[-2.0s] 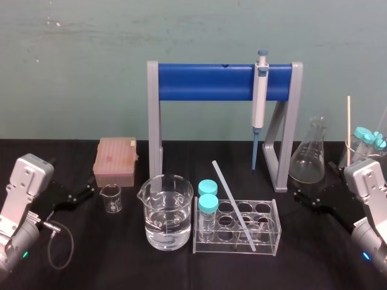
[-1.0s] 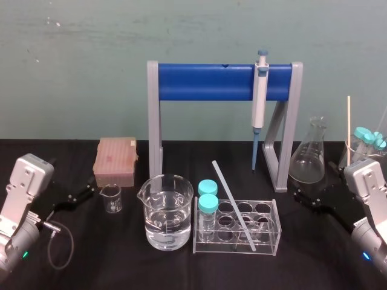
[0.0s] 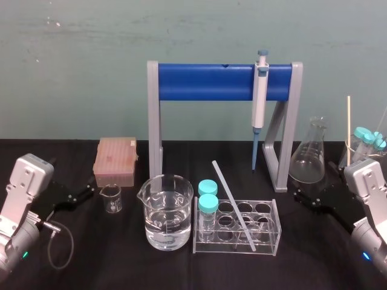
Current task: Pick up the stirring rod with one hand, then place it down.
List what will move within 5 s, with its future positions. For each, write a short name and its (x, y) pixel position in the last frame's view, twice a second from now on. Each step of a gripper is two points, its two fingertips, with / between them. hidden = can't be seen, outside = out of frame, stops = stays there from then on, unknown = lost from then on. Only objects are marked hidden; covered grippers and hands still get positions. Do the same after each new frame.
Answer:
translucent white stirring rod: (234, 206) (234, 206) (234, 206) (234, 206) (234, 206) (234, 206) (234, 206) (234, 206) (234, 206) (235, 202) (242, 181)
robot's right gripper: (294, 181)/(327, 164) (294, 181)/(327, 164) (293, 174)/(325, 159) (245, 171)/(271, 154) (223, 184)/(247, 163) (205, 180)/(226, 160) (196, 182)/(216, 161) (198, 179)/(214, 163) (205, 173)/(211, 168) (209, 169)/(211, 167) (223, 142)/(225, 139)

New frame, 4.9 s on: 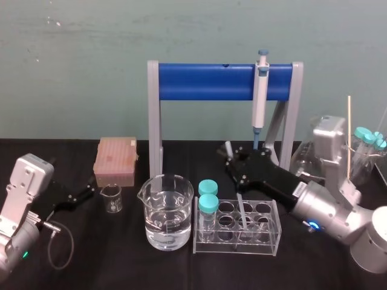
translucent white stirring rod: (236, 186) (262, 159) (288, 131) (294, 123) (287, 129) (284, 131) (282, 132) (281, 134) (281, 135) (268, 150) (257, 170)
robot's right gripper: (217, 151)/(219, 148) (269, 79)/(272, 77) (294, 73)/(297, 71) (289, 79)/(292, 77) (280, 84)/(283, 82) (277, 87)/(280, 85) (275, 88)/(277, 86) (273, 91)/(276, 89) (274, 91)/(277, 89) (257, 107)/(260, 105) (245, 134)/(247, 132)

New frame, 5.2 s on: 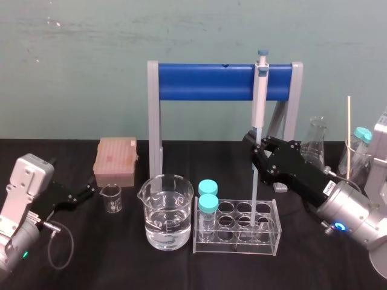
translucent white stirring rod: (256, 176) (248, 179) (244, 186) (241, 196) (239, 202) (237, 205) stops
robot's right gripper: (243, 136)/(245, 134) (235, 136)/(238, 133) (230, 148)/(232, 146) (225, 161)/(227, 159) (224, 167)/(226, 165) (219, 168)/(227, 160) (213, 173)/(232, 155) (228, 156)/(253, 137) (292, 170)/(326, 164) stops

